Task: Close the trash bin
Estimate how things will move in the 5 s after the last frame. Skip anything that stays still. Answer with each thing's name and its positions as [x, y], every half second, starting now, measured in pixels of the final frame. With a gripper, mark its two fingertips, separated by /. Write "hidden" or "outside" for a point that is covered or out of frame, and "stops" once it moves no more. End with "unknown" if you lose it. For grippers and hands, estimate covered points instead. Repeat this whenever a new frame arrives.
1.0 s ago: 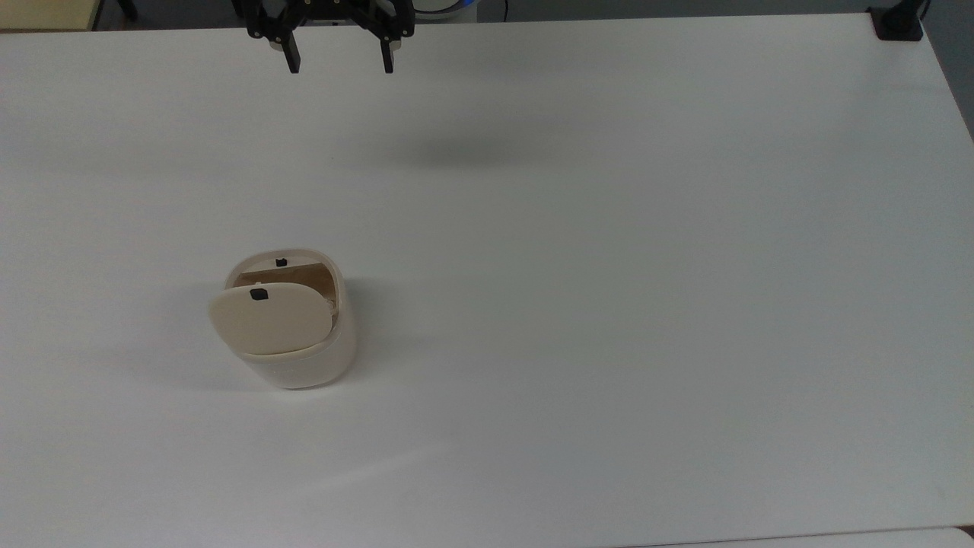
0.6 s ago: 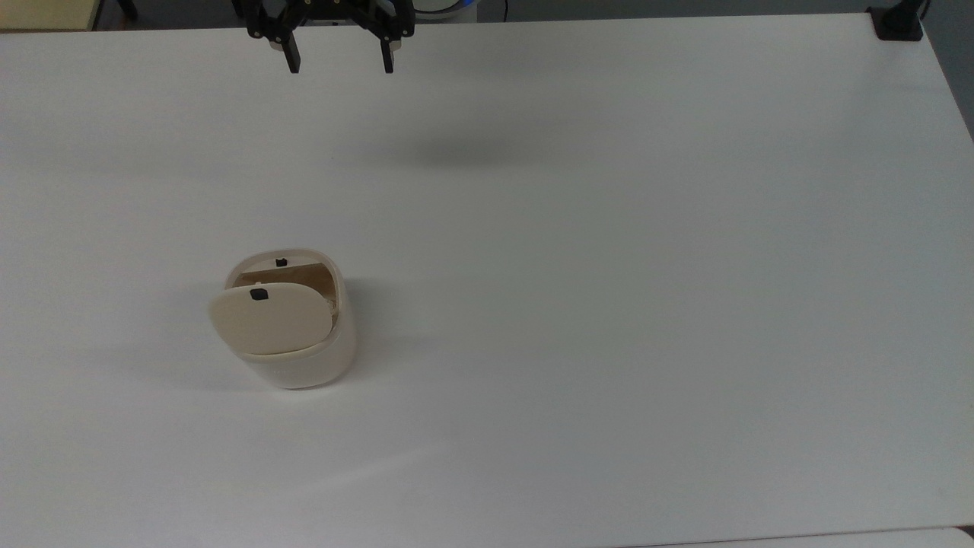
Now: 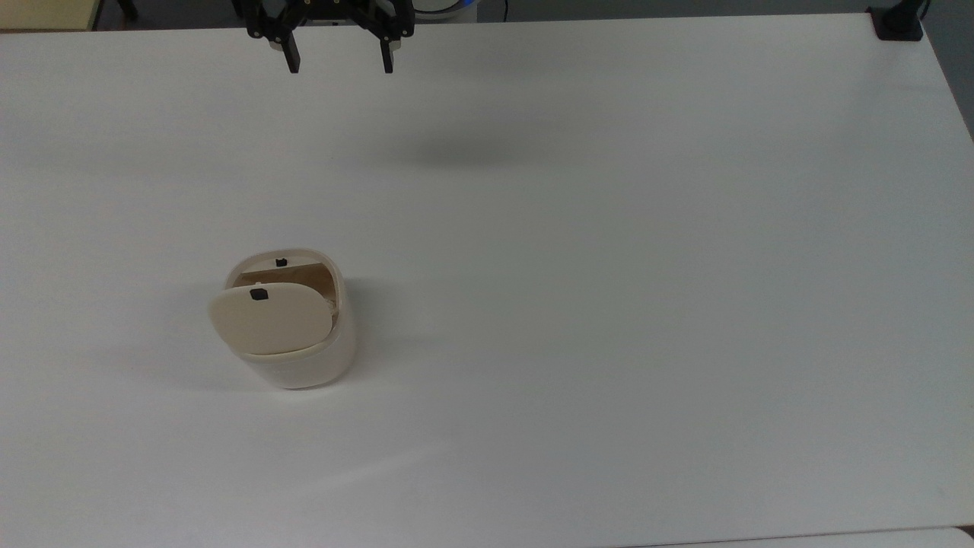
beige trash bin lid: [271, 318] [271, 318] [271, 318] [271, 318] [271, 318] [271, 318] [273, 307] [280, 303] stops
gripper: [299, 68]/[384, 68] [275, 70]/[360, 72] [218, 150]/[304, 166] [214, 241]/[257, 259] [258, 296]/[258, 296] [257, 306]/[257, 307] [252, 305]/[252, 306] [261, 300]/[262, 300] [271, 297]/[272, 297] stops

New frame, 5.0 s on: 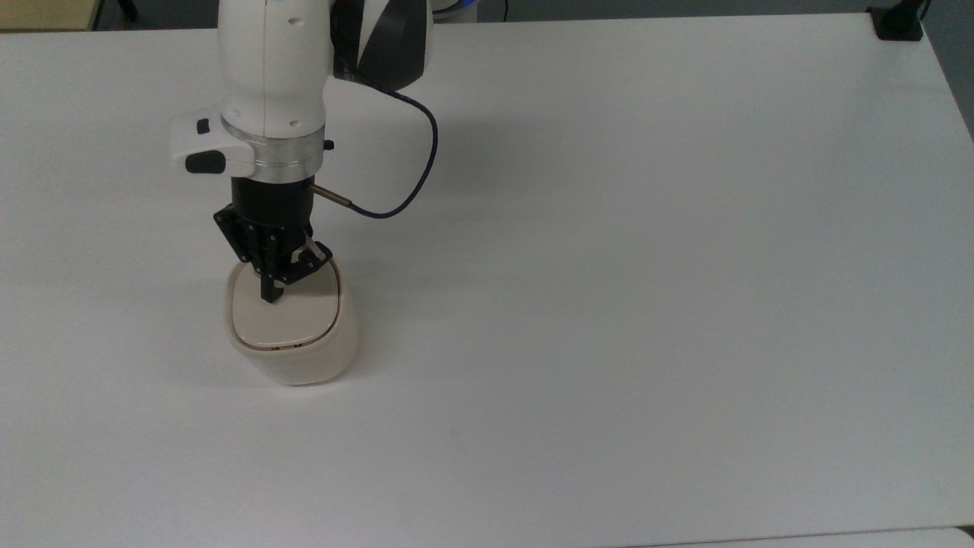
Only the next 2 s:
gripper: [273, 296]/[274, 296] [256, 237]/[257, 237] [280, 102]/[284, 104] [312, 15]/[371, 27] [322, 26]/[408, 28]

